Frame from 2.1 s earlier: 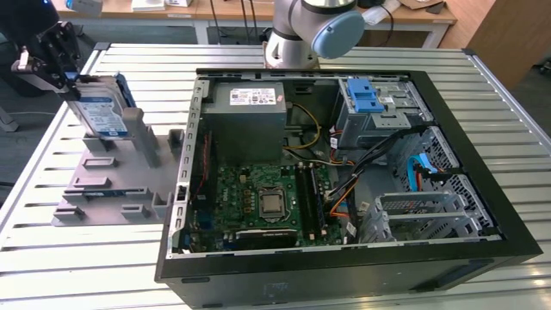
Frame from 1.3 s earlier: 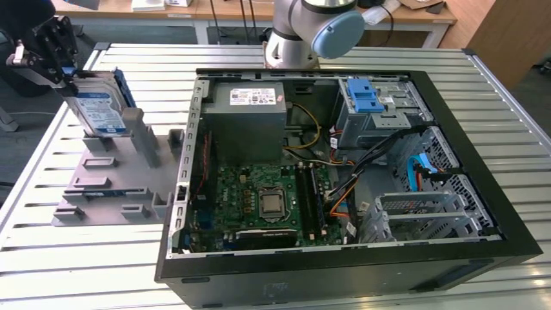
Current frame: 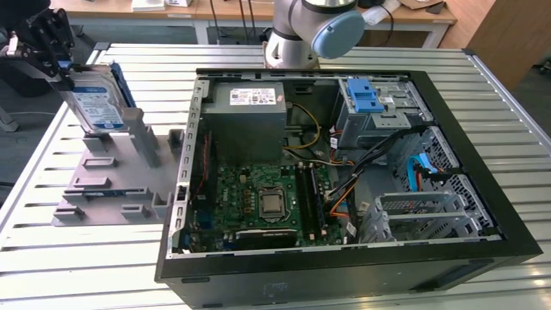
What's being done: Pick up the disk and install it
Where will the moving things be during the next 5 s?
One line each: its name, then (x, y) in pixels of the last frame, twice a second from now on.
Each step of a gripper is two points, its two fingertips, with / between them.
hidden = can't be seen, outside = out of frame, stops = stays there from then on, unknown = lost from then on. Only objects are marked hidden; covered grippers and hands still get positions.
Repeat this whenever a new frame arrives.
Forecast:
hard drive in blue caddy: (99, 98) (97, 96) (96, 93) (94, 91) (93, 88) (92, 86) (91, 83) (90, 80) (89, 78) (88, 75) (87, 72)
gripper: (74, 79)/(67, 89) (72, 76)/(65, 86) (70, 73)/(64, 83) (69, 70)/(62, 80) (67, 67)/(60, 77) (65, 64)/(58, 75) (63, 62)/(56, 72) (62, 59)/(54, 69) (60, 55)/(52, 66) (58, 52)/(50, 62) (56, 49)/(48, 59)

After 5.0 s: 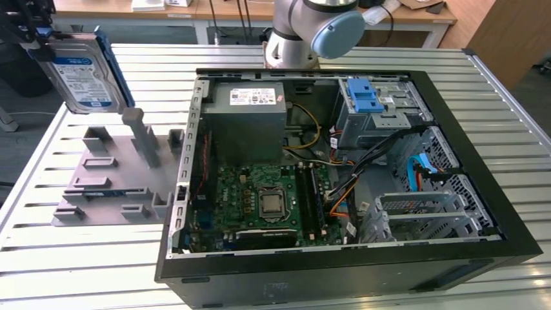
hard drive in blue caddy: (87, 72) (86, 70) (85, 67) (83, 64) (81, 61) (79, 57) (77, 54) (76, 51) (74, 47) (72, 43) (69, 38)
gripper: (56, 49)/(48, 59) (54, 46)/(46, 56) (53, 43)/(44, 53) (51, 40)/(42, 50) (49, 37)/(40, 47) (47, 33)/(38, 43) (45, 30)/(36, 40) (42, 26)/(33, 36) (40, 21)/(30, 31) (37, 17)/(27, 26) (33, 11)/(23, 20)

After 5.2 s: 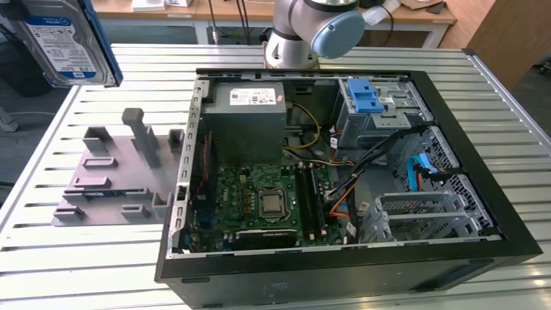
hard drive in blue caddy: (68, 36) (66, 33) (64, 29) (62, 26) (59, 22) (60, 21) (61, 21) (63, 22) (65, 22) (67, 24) (70, 25)
gripper: (32, 9)/(22, 18) (29, 4)/(19, 14) outside/(16, 9) outside/(13, 4) outside outside outside outside outside/(17, 0) outside/(19, 2) outside/(22, 3)

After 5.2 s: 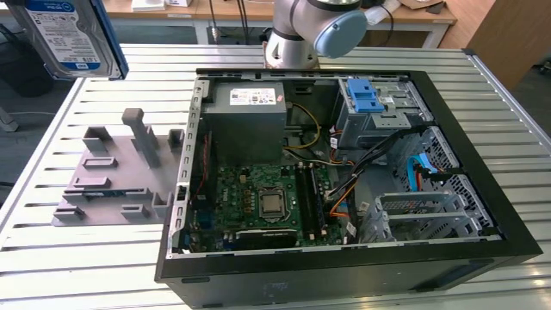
hard drive in blue caddy: (71, 26) (76, 27) (81, 28) (81, 24) (80, 20) (80, 16) (83, 16) (86, 18) (90, 19) stops
gripper: outside/(23, 4) outside/(28, 5) outside/(33, 6) outside/(32, 2) outside outside outside outside outside outside outside

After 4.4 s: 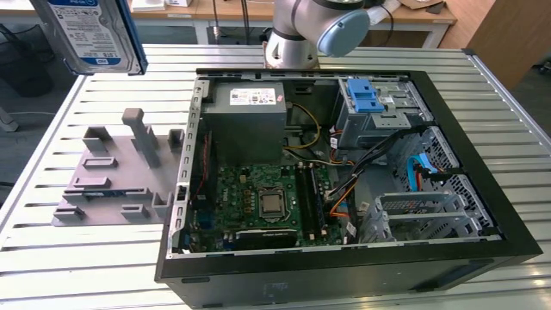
hard drive in blue caddy: (91, 19) (93, 19) (95, 20) (98, 22) (101, 23) (107, 23) (112, 24) (117, 24) stops
gripper: outside outside outside outside/(49, 1) outside/(53, 2) outside/(60, 2) outside/(68, 3) outside/(74, 4) stops

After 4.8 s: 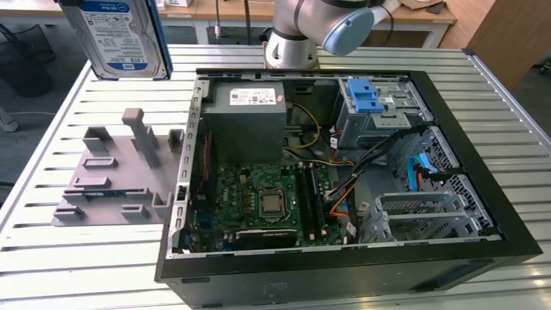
hard drive in blue caddy: (121, 25) (121, 27) (122, 28) (126, 30) (132, 31) (137, 33) (142, 34) (147, 36) (152, 37) (158, 39) (162, 41)
gripper: outside/(77, 4) outside/(77, 5) outside/(78, 7) outside/(79, 9) outside/(85, 11) (99, 1)/(91, 12) (105, 2)/(98, 14) (111, 4)/(104, 15) (116, 5)/(110, 17) (122, 7)/(116, 19) (128, 8)/(122, 20)

